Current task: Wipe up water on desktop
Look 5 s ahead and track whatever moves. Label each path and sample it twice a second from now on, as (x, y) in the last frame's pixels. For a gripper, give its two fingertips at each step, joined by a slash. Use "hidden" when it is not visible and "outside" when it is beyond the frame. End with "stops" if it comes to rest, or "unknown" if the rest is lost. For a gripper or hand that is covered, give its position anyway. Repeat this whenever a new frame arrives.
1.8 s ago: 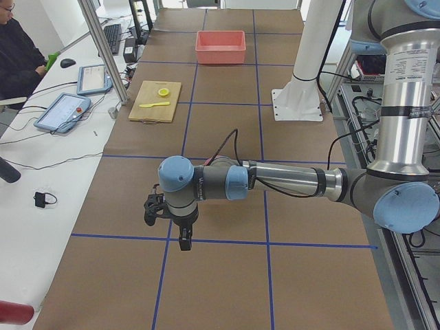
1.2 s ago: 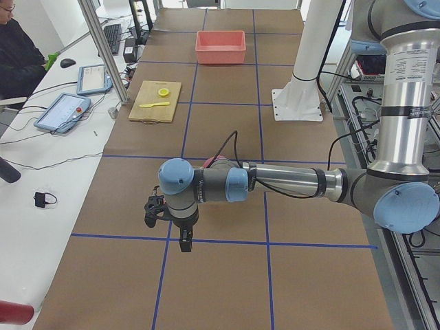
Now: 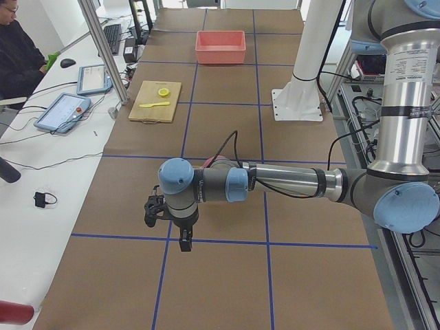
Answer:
robot's left gripper: (189, 247)/(191, 221) (188, 246)/(190, 221) (188, 246)/(190, 221) (187, 246)/(190, 220) (186, 243)/(189, 218) (181, 232)/(184, 207) (175, 212)/(176, 187) (184, 204)/(179, 181) (193, 193)/(185, 173) (201, 194)/(192, 175) (202, 194)/(194, 174)

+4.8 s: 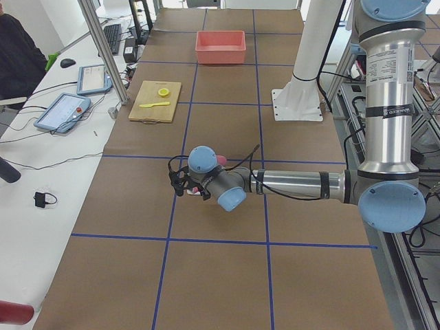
pink cloth: (210, 172) (210, 172) (209, 172) (202, 167) (195, 162) (189, 147) (182, 126) (175, 104) (174, 88) (180, 78) (188, 70)
robot's left gripper: (202, 194)/(194, 175) (202, 192)/(194, 174) (203, 190)/(197, 176) (201, 181)/(201, 180) (193, 163)/(193, 162) (179, 125)/(179, 125) (164, 103)/(164, 103) (162, 89)/(162, 89) (168, 76)/(167, 75) (171, 66)/(171, 66) (176, 54)/(175, 54)
robot's right gripper: (215, 3)/outside (215, 3)/outside (215, 3)/outside (215, 3)/outside (214, 4)/outside (209, 6)/(208, 1) (202, 6)/(201, 1) (197, 10)/(195, 6) (204, 24)/(198, 21) (215, 42)/(205, 38) (221, 52)/(211, 47)

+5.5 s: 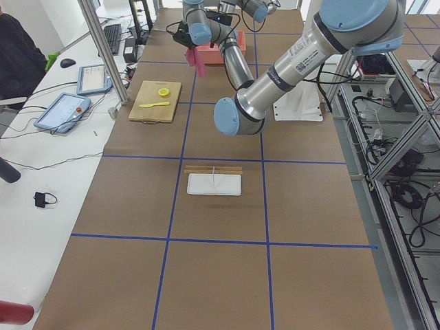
pink cloth: (196, 60) (205, 59) (214, 58) (213, 58) (213, 58) (213, 60) (213, 61) (214, 62) (214, 63) (212, 66) (211, 69)
robot's left gripper: (189, 49)/(188, 49) (197, 48)/(197, 48) (210, 45)/(209, 45) (215, 46)/(214, 46) (213, 47)/(213, 47) (210, 51)/(210, 51) (212, 57)/(205, 54) (207, 69)/(192, 59) (195, 87)/(189, 72) (183, 103)/(181, 88) (169, 130)/(170, 114)
robot's right gripper: (221, 54)/(211, 49) (220, 54)/(210, 49) (218, 55)/(209, 51) (217, 56)/(210, 52) (214, 55)/(213, 54) (214, 55)/(214, 55) (214, 55)/(214, 55) (213, 55)/(213, 55) (209, 53)/(208, 53) (205, 60)/(204, 59) (208, 66)/(208, 66)

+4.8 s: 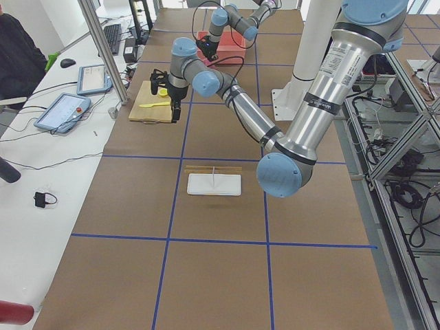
pink cloth: (210, 67) (212, 73) (215, 79) (232, 89) (246, 89) (241, 88) (232, 88) (223, 85) (213, 80) (205, 64) (198, 43)
robot's left gripper: (175, 120)/(174, 104) (162, 143)/(165, 128) (158, 153)/(162, 137) (154, 159)/(158, 143) (153, 161)/(157, 145) (152, 161)/(157, 146) (153, 161)/(157, 145) (153, 162)/(157, 146) (153, 163)/(157, 148) (153, 164)/(157, 148) (155, 167)/(158, 151)
robot's right gripper: (206, 63)/(205, 63) (214, 73)/(214, 73) (223, 81)/(223, 80) (236, 88)/(235, 87) (250, 88)/(249, 87) (250, 89)/(250, 89) (234, 88)/(234, 87) (223, 84)/(223, 84) (213, 78)/(213, 78) (202, 72)/(202, 71) (192, 50)/(192, 50)

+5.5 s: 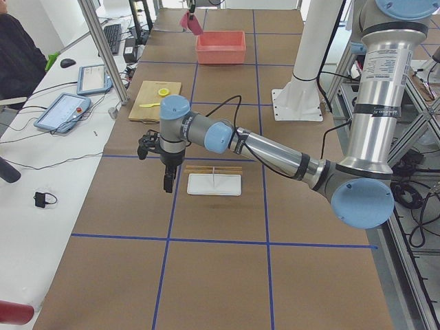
pink cloth: (191, 23) (202, 28) (213, 33) (215, 40) (218, 47) stops
robot's left gripper: (167, 190)/(172, 171) (180, 208)/(185, 187) (182, 212)/(186, 190) (182, 212)/(187, 191) (184, 220)/(191, 198) (198, 248)/(204, 224) stops
robot's right gripper: (190, 22)/(190, 21) (203, 24)/(203, 23) (212, 29)/(212, 28) (211, 27)/(209, 23) (212, 18)/(211, 13) (216, 11)/(216, 7) (217, 5)/(218, 2) (216, 3)/outside stops

